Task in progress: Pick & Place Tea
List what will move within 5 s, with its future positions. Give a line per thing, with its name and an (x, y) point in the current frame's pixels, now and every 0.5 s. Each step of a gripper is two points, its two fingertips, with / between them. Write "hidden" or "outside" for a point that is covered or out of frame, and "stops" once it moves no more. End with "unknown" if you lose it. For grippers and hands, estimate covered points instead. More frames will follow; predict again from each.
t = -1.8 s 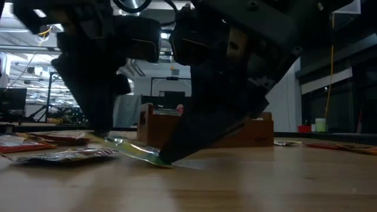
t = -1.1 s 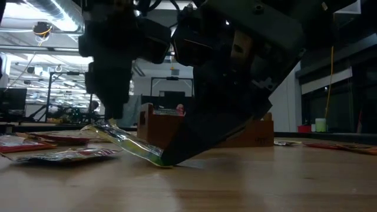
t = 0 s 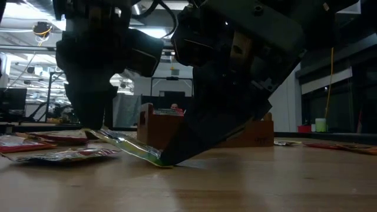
green and yellow tea packet: (128, 147) (127, 145) (128, 143) (116, 112) (131, 88) (146, 82) (159, 79) (166, 78) (175, 87) (196, 85) (207, 88)
robot's left gripper: (97, 137)/(98, 127) (112, 129)/(114, 115) (119, 124)/(120, 124) (106, 91)/(106, 91) (122, 62)/(122, 62) (151, 65)/(151, 65) (155, 61)/(155, 60) (157, 62)/(157, 62) (157, 61)/(157, 61) (155, 47)/(155, 46) (158, 44)/(157, 43)
robot's right gripper: (174, 181)/(175, 181) (174, 181)/(175, 181) (171, 177)/(172, 177) (186, 101)/(186, 102) (162, 33)/(164, 47) (160, 45)/(163, 57) (163, 53)/(166, 62) (164, 56)/(165, 58) (172, 67)/(172, 67) (205, 61)/(205, 61) (217, 75)/(217, 75)

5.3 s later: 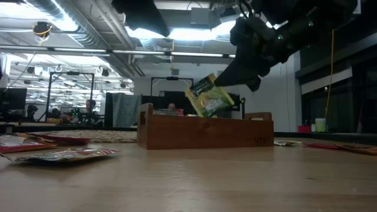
green and yellow tea packet: (209, 98) (207, 114) (207, 114) (208, 116) (206, 122) (206, 122) (206, 122) (190, 121) (177, 121) stops
wooden tea box: (205, 131) (205, 131) (205, 131) (205, 131) (205, 131) (205, 131) (205, 131) (187, 131) (173, 131) stops
green and yellow tea packet: (276, 143) (276, 143) (276, 143) (276, 143) (276, 143) (276, 143) (276, 143) (276, 143) (276, 143) (275, 143) (282, 147)
robot's left gripper: (168, 35)/(168, 34) (172, 31)/(172, 30) stops
robot's right gripper: (215, 85)/(215, 85) (209, 100)/(209, 102) (208, 102)/(209, 104) (207, 101)/(208, 102) (206, 99)/(210, 104) (236, 91)/(236, 96) (276, 113)/(276, 113) (246, 130)/(246, 130) (235, 127)/(235, 127) (248, 148)/(248, 148) (298, 153)/(298, 153)

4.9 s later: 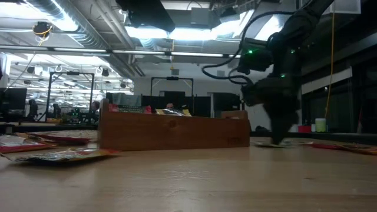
green and yellow tea packet: (177, 121) (177, 121) (177, 121) (196, 121) (209, 122) stops
wooden tea box: (173, 131) (173, 131) (173, 131) (196, 131) (210, 130) stops
green and yellow tea packet: (274, 145) (315, 156) stops
robot's left gripper: (173, 30)/(173, 29) (173, 30)/(173, 29) (176, 27)/(176, 27) (176, 27)/(177, 26) (177, 27)/(177, 27) (176, 27)/(177, 27) (176, 27)/(177, 27) (177, 27)/(177, 27) (177, 26)/(177, 25) (187, 25)/(187, 24) (207, 71)/(207, 71)
robot's right gripper: (283, 153)/(283, 154) (271, 98)/(271, 99) (220, 106)/(220, 106) (232, 127)/(232, 127) (240, 128)/(240, 128) (230, 96)/(230, 96) (219, 104)/(219, 104) (201, 126)/(201, 126) (184, 104)/(184, 104) (277, 95)/(276, 95) (318, 147)/(317, 147)

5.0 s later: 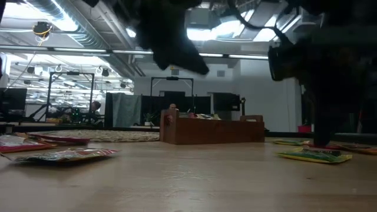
green and yellow tea packet: (315, 156) (282, 157) (246, 154) (246, 154) (250, 152) (256, 149) (256, 148) (257, 145) (252, 143) (241, 129) (229, 115)
robot's left gripper: (207, 71)/(207, 71) (211, 104)/(211, 104) (214, 100)/(214, 100) (236, 120)/(236, 120) (224, 149)/(224, 149) (217, 173)/(217, 173) (217, 173)/(217, 173) (218, 172)/(219, 172) (184, 110)/(184, 110) (149, 72)/(149, 72) (159, 76)/(159, 76)
robot's right gripper: (318, 147)/(317, 147) (283, 160)/(283, 160) (229, 111)/(229, 111) (280, 101)/(280, 103) (282, 106)/(284, 112) (283, 124)/(284, 130) (268, 137)/(272, 147) (270, 140)/(270, 140) (265, 134)/(265, 134) (245, 79)/(245, 79) (229, 75)/(229, 75)

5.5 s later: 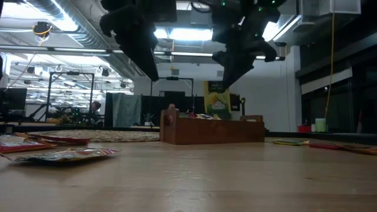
green and yellow tea packet: (217, 101) (219, 112) (214, 121) (212, 121) (212, 121) (212, 121) (212, 121) (212, 121) (212, 121) hidden hidden
red and orange tea packet: (64, 155) (64, 155) (64, 155) (64, 155) (64, 155) (64, 155) (63, 153) (80, 149) (150, 148) (158, 147) (160, 146)
robot's left gripper: (156, 80)/(156, 80) (157, 81)/(157, 81) (157, 81)/(157, 81) (157, 81)/(157, 81) (147, 91)/(147, 91) (120, 103)/(120, 103) (75, 126)/(75, 126) (79, 160)/(79, 160) (133, 151)/(133, 151) stops
robot's right gripper: (225, 88)/(225, 88) (225, 100)/(225, 100) (223, 102)/(220, 102) (238, 93)/(235, 95) (231, 78)/(232, 83) (212, 79)/(213, 85) (190, 78)/(191, 85) (194, 60)/(192, 71) (189, 107)/(192, 115) (183, 143)/(188, 152) (178, 142)/(184, 150)

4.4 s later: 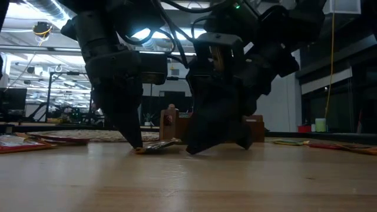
red and orange tea packet: (158, 147) (160, 146) (161, 145) (155, 141) (153, 118) (152, 77) (149, 69) (150, 53) (156, 15) (159, 0) (164, 0)
robot's left gripper: (136, 150)/(136, 150) (136, 150)/(136, 150) (136, 150)/(136, 150) (134, 136)/(134, 136) (144, 80)/(143, 75) (149, 76)/(149, 61) (154, 74)/(155, 71) (151, 53)/(151, 53) (153, 12)/(153, 12) outside outside
robot's right gripper: (184, 143)/(189, 152) (179, 143)/(184, 151) (173, 139)/(178, 145) (175, 142)/(176, 142) (174, 123)/(174, 123) (170, 80)/(170, 80) (169, 81)/(170, 81) (178, 90)/(179, 94) (175, 23)/(175, 31) outside/(179, 8) outside/(178, 1)

